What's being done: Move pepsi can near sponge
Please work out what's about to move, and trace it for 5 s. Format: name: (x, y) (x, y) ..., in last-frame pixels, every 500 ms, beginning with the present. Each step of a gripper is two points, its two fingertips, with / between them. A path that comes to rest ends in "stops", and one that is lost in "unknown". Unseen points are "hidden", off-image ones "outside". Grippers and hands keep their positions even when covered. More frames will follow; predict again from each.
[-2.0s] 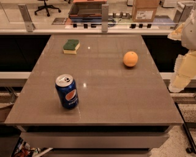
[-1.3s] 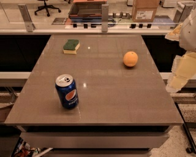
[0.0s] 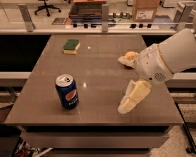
blue pepsi can: (67, 91) (67, 91) (67, 91) (67, 91) (67, 91) (67, 91) (67, 91) (65, 92) (64, 93) (64, 87) (63, 81)
robot gripper: (119, 59)/(121, 111) (104, 65)/(105, 114) (94, 67)/(92, 116) (90, 65)/(86, 115) (83, 65)/(78, 113) (75, 70)/(70, 111) (69, 80)/(64, 102) (67, 81)/(62, 100) (66, 81)/(62, 100) (65, 76)/(60, 93) (65, 71)/(59, 86)

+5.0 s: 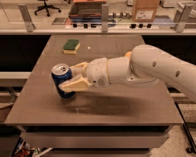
blue pepsi can: (63, 81) (64, 64) (67, 46) (70, 38) (71, 41) (74, 44) (78, 44) (82, 41) (86, 39) (85, 41) (84, 42)
robot gripper: (65, 71)/(59, 86) (66, 55)/(60, 68) (68, 37)/(61, 49) (71, 31)/(64, 41) (72, 34)/(65, 43) (74, 37)/(67, 45) (79, 38)/(72, 45) (84, 35)/(76, 41) (87, 33)/(80, 39) (86, 35)/(79, 41) (85, 36)/(78, 41)

